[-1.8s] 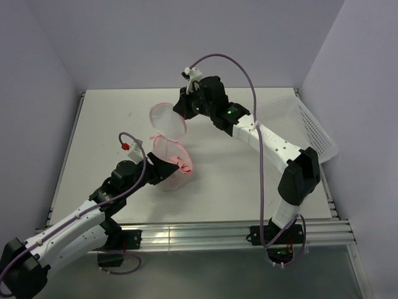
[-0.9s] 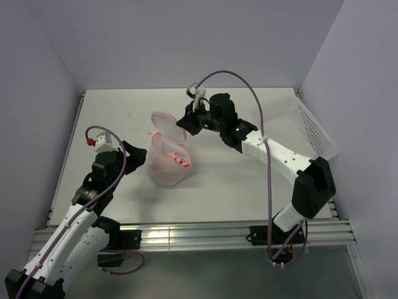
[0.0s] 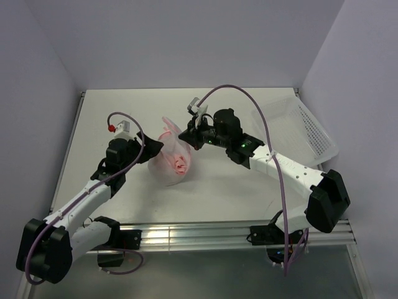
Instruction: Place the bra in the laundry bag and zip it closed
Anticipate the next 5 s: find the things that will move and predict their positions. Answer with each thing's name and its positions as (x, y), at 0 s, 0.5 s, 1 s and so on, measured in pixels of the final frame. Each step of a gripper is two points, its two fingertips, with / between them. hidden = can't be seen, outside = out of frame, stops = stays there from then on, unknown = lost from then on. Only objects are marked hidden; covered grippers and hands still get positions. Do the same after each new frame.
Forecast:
white mesh laundry bag with pink trim: (170, 156) (166, 153) (161, 150) (163, 155) (169, 164) (169, 165) (168, 166) (167, 163) (171, 147) (169, 137) (169, 136)
pink bra: (174, 166) (173, 165) (171, 165) (170, 166) (170, 168) (170, 168) (169, 169) (169, 167) (174, 152) (177, 141) (177, 139)
robot's left gripper: (151, 149)/(162, 143) (156, 142)/(159, 140) (154, 148)/(154, 148) (156, 160)/(156, 160) (155, 160)/(155, 160) (155, 161)/(155, 161) (156, 164)/(156, 164) (158, 168)/(158, 168) (158, 176)/(166, 174) (147, 150)/(156, 146) (135, 136)/(143, 129)
robot's right gripper: (179, 136)/(179, 136) (179, 133)/(179, 133) (165, 116)/(165, 116) (176, 147)/(176, 147) (185, 159)/(188, 155) (186, 176)/(196, 165) (184, 165)/(196, 164) (180, 157)/(180, 157) (176, 120)/(176, 120) (182, 128)/(190, 127) (190, 117)/(205, 118)

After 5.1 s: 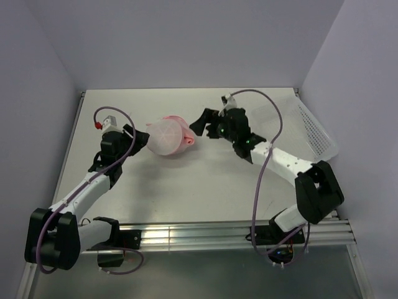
white mesh laundry bag with pink trim: (169, 136) (168, 135) (168, 134) (171, 134) (172, 131) (171, 136) (170, 137) (163, 157) (160, 155) (159, 149) (164, 148)
pink bra: (177, 140) (174, 139) (172, 138) (173, 138) (173, 136) (171, 145) (168, 148) (164, 161) (160, 159) (160, 154) (163, 153)
robot's left gripper: (139, 140)/(148, 134) (140, 108)/(151, 103) (155, 114)/(164, 111) (161, 124)/(165, 122) (161, 121)/(161, 121) (169, 142)/(170, 142) (162, 154)/(168, 148) (141, 154)/(151, 147) (135, 166)/(143, 161) (128, 157)/(137, 150) (137, 150)/(145, 145)
robot's right gripper: (190, 126)/(205, 127) (171, 140)/(183, 145) (174, 137)/(181, 141) (184, 136)/(184, 136) (189, 124)/(189, 124) (183, 117)/(183, 117) (184, 123)/(184, 123) (176, 146)/(176, 146) (167, 131)/(167, 131) (170, 138)/(170, 138) (176, 135)/(176, 135)

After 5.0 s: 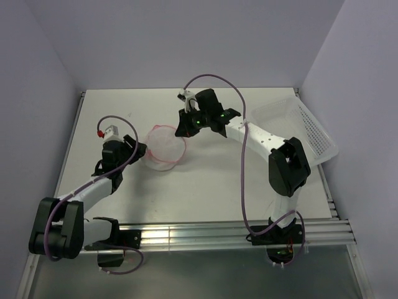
white mesh laundry bag with pink trim: (164, 148) (167, 149) (169, 146) (172, 152) (175, 160) (175, 165) (175, 165) (176, 163) (178, 165) (178, 166) (175, 164)
pink bra: (164, 153) (166, 156) (167, 159) (170, 161) (173, 164) (173, 167) (173, 166) (174, 165) (175, 167) (175, 168) (172, 166)
robot's left gripper: (137, 150)/(145, 145) (147, 155)/(147, 155) (154, 163)/(154, 163) (157, 167)/(157, 167) (162, 167)/(162, 167) (158, 170)/(167, 167) (152, 159)/(163, 153) (152, 154)/(161, 148) (156, 149)/(166, 142) (162, 149)/(163, 148) (160, 157)/(160, 157)
robot's right gripper: (176, 135)/(176, 135) (177, 133)/(177, 133) (174, 117)/(174, 117) (181, 123)/(196, 123) (192, 171)/(193, 171) (177, 175)/(187, 176) (173, 167)/(185, 170) (184, 168)/(184, 168) (196, 174)/(196, 174) (189, 179)/(196, 179) (191, 167)/(194, 167)

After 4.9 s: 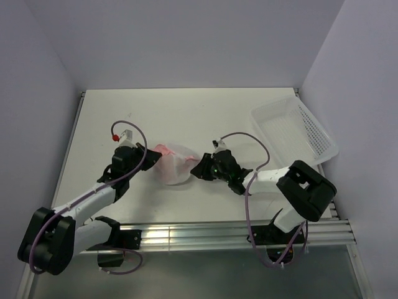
pink bra: (172, 166) (166, 169) (165, 170) (165, 171) (165, 171) (170, 173) (174, 176) stops
robot's left gripper: (160, 154)/(160, 154) (155, 159)/(160, 156) (156, 161)/(162, 157) (159, 161)/(162, 158) (161, 160)/(163, 158) (166, 163)/(169, 162) (181, 173)/(185, 172) (180, 167)/(184, 165) stops
robot's right gripper: (192, 171)/(195, 171) (205, 158)/(210, 159) (179, 145)/(191, 146) (170, 146)/(184, 146) (168, 146)/(177, 145) (185, 156)/(185, 156) (187, 158)/(187, 158) stops

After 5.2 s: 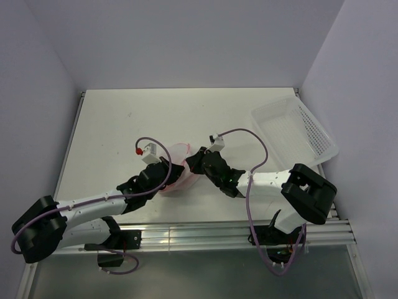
white mesh laundry bag with pink trim: (178, 168) (184, 164) (194, 157) (194, 157) (193, 158) (192, 159) (192, 159) (192, 159) (192, 160) (192, 159) (193, 156)
pink bra: (176, 178) (182, 174) (191, 167) (191, 167) (191, 168) (190, 169) (190, 169) (190, 169) (190, 169) (191, 168) (193, 163)
robot's left gripper: (183, 166)/(183, 166) (176, 172)/(176, 172) (179, 171)/(180, 171) (190, 164)/(194, 162) (189, 161)/(192, 159) (191, 156)/(191, 156) (189, 158)/(192, 156) (188, 162)/(192, 160) (190, 160)/(190, 160) (187, 165)/(187, 165) (176, 172)/(176, 172)
robot's right gripper: (187, 159)/(187, 159) (192, 150)/(192, 150) (194, 142)/(194, 142) (193, 145)/(193, 145) (193, 146)/(193, 146) (193, 147)/(193, 147) (193, 148)/(193, 148) (193, 148)/(193, 148) (193, 148)/(193, 148) (197, 144)/(197, 144) (208, 135)/(208, 135)

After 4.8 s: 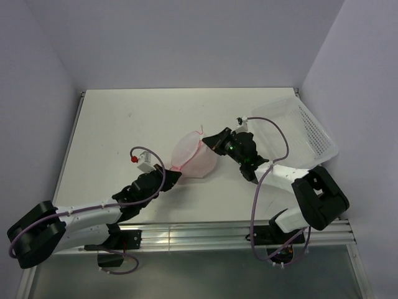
white mesh laundry bag with pink trim: (194, 156) (190, 157) (192, 157) (190, 160) (190, 156) (191, 153) (197, 159) (192, 148) (192, 134) (194, 140) (195, 140)
pink bra: (194, 163) (192, 163) (193, 164) (192, 166) (192, 163) (193, 160) (197, 165) (193, 154) (193, 139) (195, 144) (196, 144)
robot's left gripper: (180, 172)/(180, 172) (175, 169)/(175, 169) (185, 159)/(185, 159) (193, 164)/(193, 164) (187, 164)/(187, 164) (181, 168)/(181, 168) (191, 161)/(191, 161) (182, 156)/(182, 156) (191, 160)/(191, 160) (184, 154)/(184, 154) (176, 157)/(182, 155)
robot's right gripper: (204, 139)/(204, 139) (201, 136)/(213, 142) (198, 159)/(207, 162) (193, 155)/(196, 157) (200, 148)/(200, 148) (198, 138)/(209, 143) (202, 157)/(208, 159) (199, 140)/(199, 140) (194, 133)/(208, 136) (205, 147)/(217, 152) (203, 151)/(213, 156)

